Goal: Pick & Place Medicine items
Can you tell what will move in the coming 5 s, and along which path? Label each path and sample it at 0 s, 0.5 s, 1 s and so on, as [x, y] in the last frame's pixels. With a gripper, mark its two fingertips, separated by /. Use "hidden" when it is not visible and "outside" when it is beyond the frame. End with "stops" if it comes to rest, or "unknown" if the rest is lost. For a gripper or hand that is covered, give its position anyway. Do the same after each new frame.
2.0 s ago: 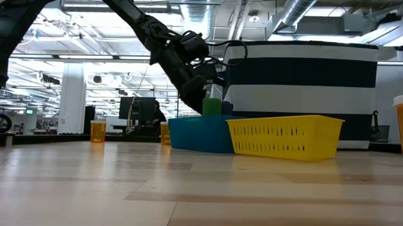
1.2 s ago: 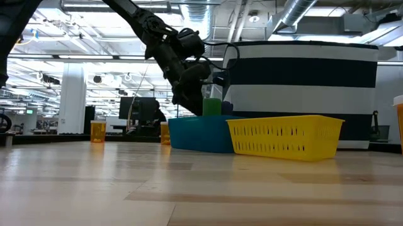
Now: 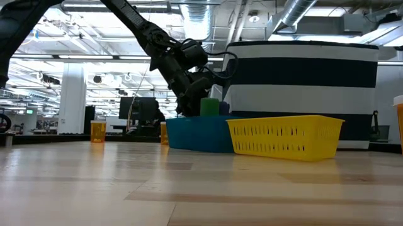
amber pill bottle with white cap: [167, 134] [167, 134] [167, 134] [167, 134] [167, 134] [167, 134] [167, 134] [167, 134] [165, 133] [163, 130] [162, 113]
robot's left gripper: [206, 127]/[211, 124] [208, 126]/[211, 124] [207, 126]/[210, 124] [204, 105]/[208, 102] [168, 97]/[173, 96] [164, 112]/[174, 111] [164, 122]/[174, 121] [163, 128]/[173, 127] [163, 128]/[170, 127] [161, 128]/[168, 127] [161, 111]/[167, 109]

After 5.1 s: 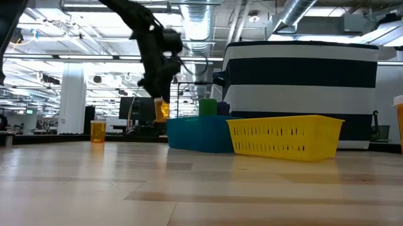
amber pill bottle with white cap: [162, 110] [166, 82] [179, 56] [207, 58] [235, 59] [257, 63] [257, 79] [257, 96] [256, 112] [259, 112] [251, 124]
robot's left gripper: [161, 105]/[167, 103] [164, 78]/[170, 72] [177, 57]/[183, 44] [204, 39]/[211, 20] [229, 37]/[236, 15] [254, 63]/[262, 47] [252, 84]/[260, 75] [252, 98]/[260, 91] [253, 102]/[261, 96] [253, 102]/[262, 96] [246, 113]/[254, 108]

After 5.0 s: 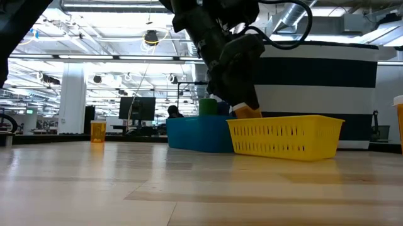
amber pill bottle with white cap: [251, 124] [254, 132] [262, 133] stops
amber pill bottle with white cap: [98, 132] [98, 132] [98, 132] [98, 132] [98, 132] [98, 132] [98, 132] [104, 132] [113, 132] [118, 132] [130, 132]
robot's left gripper: [246, 113]/[254, 108] [248, 112]/[257, 106] [250, 92]/[261, 83] [184, 71]/[192, 68] [114, 95]/[130, 93] [96, 114]/[113, 114] [89, 122]/[109, 125] [96, 124]/[115, 125] [105, 125]/[121, 126] [110, 127]/[125, 128] [124, 130]/[135, 130]

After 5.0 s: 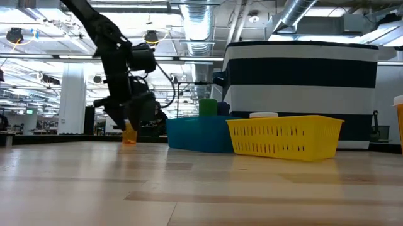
amber pill bottle with white cap: [130, 132] [130, 132] [130, 132] [130, 132] [130, 132] [130, 130] [130, 127] [125, 110] [119, 82] [150, 90] [181, 98]
robot's left gripper: [124, 130]/[135, 130] [117, 121]/[132, 122] [119, 124]/[139, 121] [125, 128]/[144, 126] [126, 128]/[141, 127] [125, 129]/[135, 128] [125, 129]/[135, 129] [123, 109]/[133, 106] [112, 80]/[109, 71] [148, 80]/[137, 68] [192, 96]/[177, 87]

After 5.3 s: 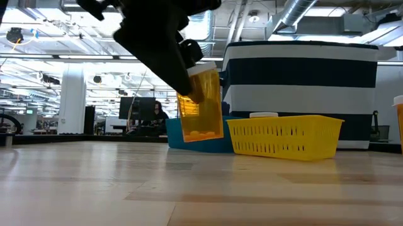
amber pill bottle with white cap: [200, 102] [195, 105] [188, 112] [186, 121] [187, 128] [188, 131] stops
robot's left gripper: [198, 101]/[187, 94] [193, 106]/[179, 100] [186, 113]/[166, 108] [190, 117]/[168, 113] [192, 117]/[166, 112] [189, 118]/[163, 113] [185, 111]/[160, 105] [168, 91]/[144, 82] [184, 45]/[171, 34] [195, 58]/[181, 48] [203, 82]/[190, 73]

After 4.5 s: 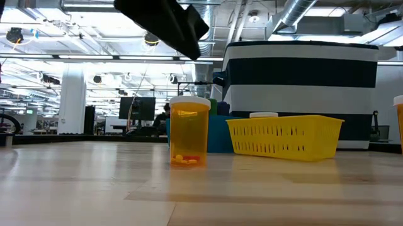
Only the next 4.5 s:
amber pill bottle with white cap: [190, 132] [190, 132] [190, 132] [191, 133] [191, 134] [192, 133] [198, 134] stops
robot's left gripper: [195, 58]/[181, 48] [203, 82]/[190, 73] [203, 89]/[194, 84] [192, 105]/[182, 101] [192, 107]/[181, 103] [199, 103]/[189, 100] [217, 88]/[209, 82] [170, 59]/[166, 50] [117, 34]/[114, 21] [105, 31]/[102, 17]

